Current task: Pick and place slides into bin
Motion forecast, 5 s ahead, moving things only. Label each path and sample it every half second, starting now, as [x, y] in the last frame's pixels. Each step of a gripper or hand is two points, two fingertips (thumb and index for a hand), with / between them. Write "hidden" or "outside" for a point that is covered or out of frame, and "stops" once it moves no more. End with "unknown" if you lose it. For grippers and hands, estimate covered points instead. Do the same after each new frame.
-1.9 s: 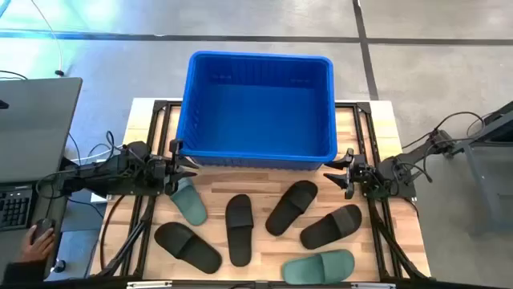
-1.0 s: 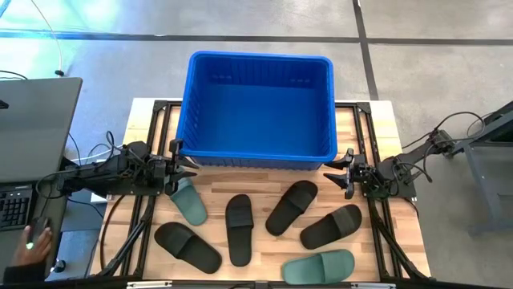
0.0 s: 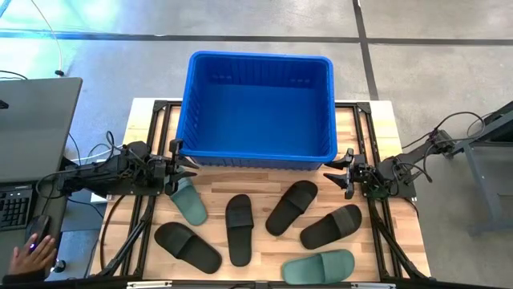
robot's left gripper: [199, 170]/[198, 175] [199, 170]/[198, 175] [199, 170]/[198, 175] [199, 170]/[198, 175] [199, 170]/[198, 175] [199, 170]/[198, 175] [199, 170]/[198, 175] [199, 170]/[198, 175] [199, 169]/[198, 174] [196, 159]/[197, 164] [177, 167]/[176, 173]

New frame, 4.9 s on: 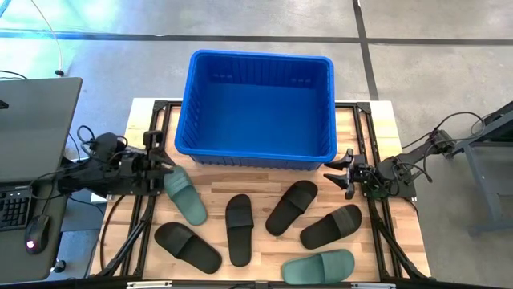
black slide sandal: [292, 207] [292, 207] [292, 207] [292, 207] [292, 207] [292, 207] [292, 206] [293, 204] [292, 201] [292, 197] [292, 195]
robot's left gripper: [176, 167]/[175, 173] [177, 166]/[176, 172] [177, 166]/[177, 172] [178, 167]/[178, 173] [179, 165]/[178, 171] [181, 157]/[181, 163] stops
robot's right gripper: [324, 175]/[324, 165] [324, 170]/[325, 161] [354, 195]/[346, 182] [292, 207]/[290, 194] [277, 234]/[280, 224] [298, 217]/[302, 210] [301, 213]/[304, 208] [301, 208]/[303, 203] [296, 198]/[298, 194] stops

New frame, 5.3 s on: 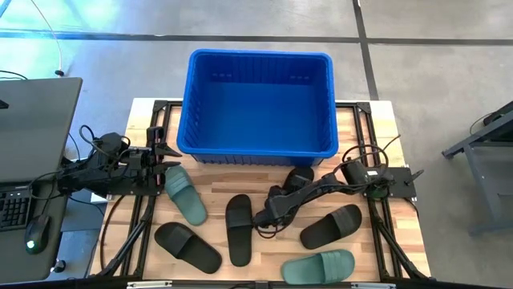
black slide sandal: [292, 193] [272, 214] [260, 227] [249, 213] [235, 171] [227, 119] [229, 103] [236, 107] [236, 111] [237, 114] [236, 116]
robot's right gripper: [297, 193]/[297, 192] [281, 207]/[281, 207] [270, 211]/[270, 211] [253, 198]/[253, 198] [240, 153]/[240, 153] [230, 100]/[230, 100] [232, 86]/[232, 86] [240, 96]/[240, 96] [239, 101]/[239, 101] [238, 105]/[238, 104] [232, 103]/[237, 96]

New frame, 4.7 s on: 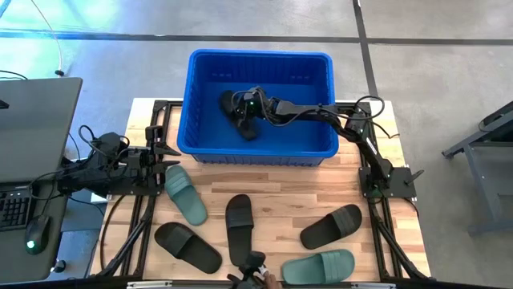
human hand: [259, 283]/[267, 274] [244, 285]/[254, 275] outside outside outside outside outside outside outside outside outside
robot's right gripper: [238, 107]/[240, 103] [225, 97]/[230, 89] [205, 108]/[208, 100] [221, 173]/[221, 165] [257, 199]/[260, 191] [281, 223]/[285, 216] [310, 222]/[315, 216] [336, 226]/[344, 223] [333, 226]/[340, 223] [338, 227]/[345, 224] [325, 226]/[333, 223]

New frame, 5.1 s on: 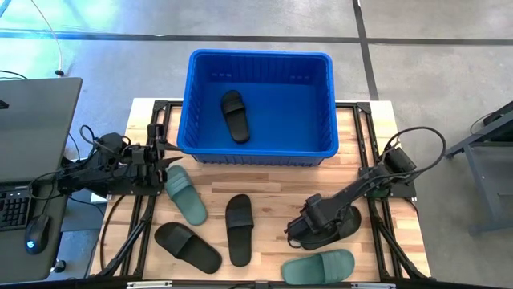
black slide sandal: [331, 227] [331, 227] [331, 227] [330, 226] [330, 225] [303, 213] [269, 186] [273, 106] [263, 102] [257, 110] [258, 112]
robot's right gripper: [324, 228]/[331, 225] [330, 228]/[336, 226] [336, 223]/[342, 221] [341, 225]/[347, 223] [347, 223]/[347, 223] [303, 208]/[303, 208] [274, 169]/[274, 169] [279, 96]/[279, 96] [263, 90]/[263, 90] [261, 99]/[261, 99] [256, 105]/[261, 98]

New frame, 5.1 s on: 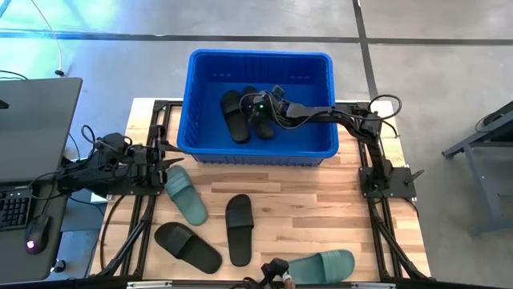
black slide sandal: [258, 112] [231, 110] [222, 115] [239, 111] [253, 112] [258, 112] stops
human hand: [277, 287]/[288, 278] outside outside outside [265, 275]/[276, 262] [247, 283]/[261, 275] outside outside outside outside outside
robot's left gripper: [186, 153]/[186, 159] [188, 163]/[187, 169] [188, 154]/[186, 159] [197, 163]/[195, 168] [196, 162]/[194, 167] [185, 168]/[183, 173] [184, 184]/[184, 189] [181, 189]/[181, 194] [179, 187]/[179, 191] [183, 187]/[182, 192] [190, 189]/[189, 193]
robot's right gripper: [253, 104]/[259, 96] [231, 101]/[237, 92] [217, 109]/[222, 98] [238, 90]/[244, 81] [246, 94]/[251, 88] [231, 90]/[235, 82] [219, 105]/[222, 96] [232, 111]/[234, 103] stops

